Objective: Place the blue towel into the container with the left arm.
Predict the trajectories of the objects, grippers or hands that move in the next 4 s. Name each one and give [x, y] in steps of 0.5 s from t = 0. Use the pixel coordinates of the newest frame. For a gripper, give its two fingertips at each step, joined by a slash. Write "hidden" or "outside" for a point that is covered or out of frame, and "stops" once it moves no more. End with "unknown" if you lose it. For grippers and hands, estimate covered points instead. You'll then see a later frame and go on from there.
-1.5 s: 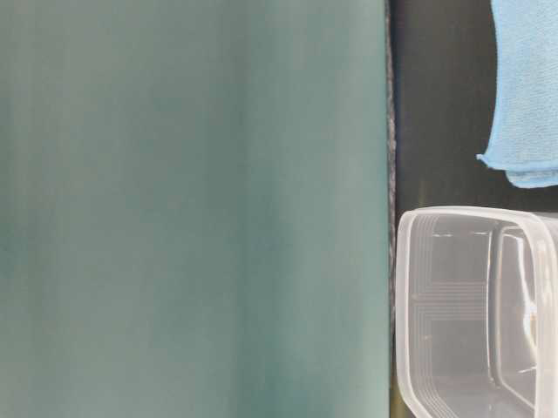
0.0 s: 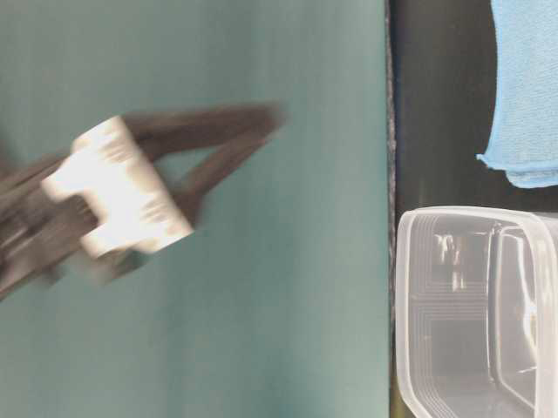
blue towel: [526, 91] [526, 91] [528, 90] [455, 74] [283, 244] [350, 311] [465, 317] [514, 318] [514, 318]
black robot gripper: [279, 116]/[276, 112] [552, 58]/[550, 43] outside [407, 30]/[405, 26] [241, 255]/[239, 251] [311, 334]/[308, 330] [305, 360]/[294, 339] outside outside

